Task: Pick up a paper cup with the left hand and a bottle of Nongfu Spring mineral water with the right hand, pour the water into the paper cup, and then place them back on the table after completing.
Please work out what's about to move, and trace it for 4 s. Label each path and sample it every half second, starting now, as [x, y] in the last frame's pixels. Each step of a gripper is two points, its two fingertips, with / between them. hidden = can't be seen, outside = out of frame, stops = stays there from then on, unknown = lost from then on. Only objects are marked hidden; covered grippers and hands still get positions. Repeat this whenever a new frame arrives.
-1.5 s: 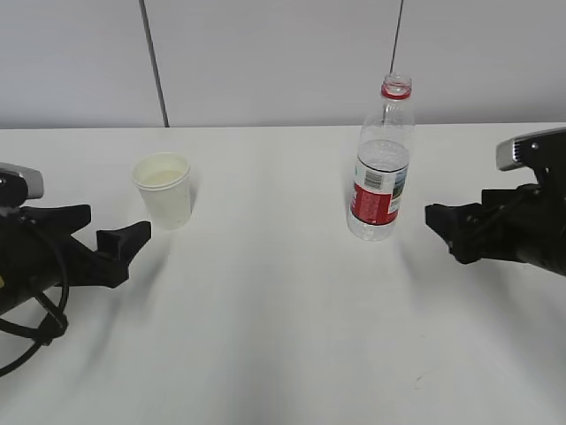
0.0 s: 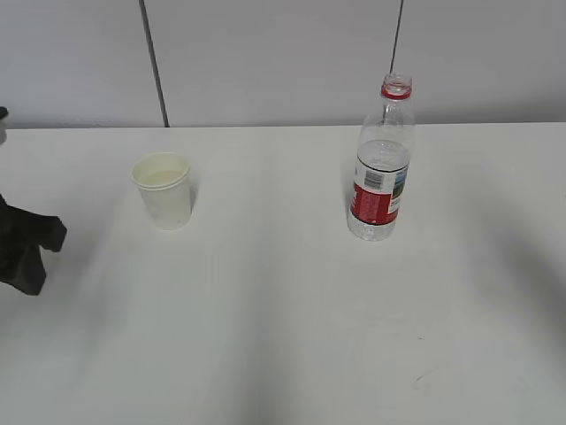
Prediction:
robot's left gripper: outside/[27, 278] outside/[22, 235] outside outside outside stops

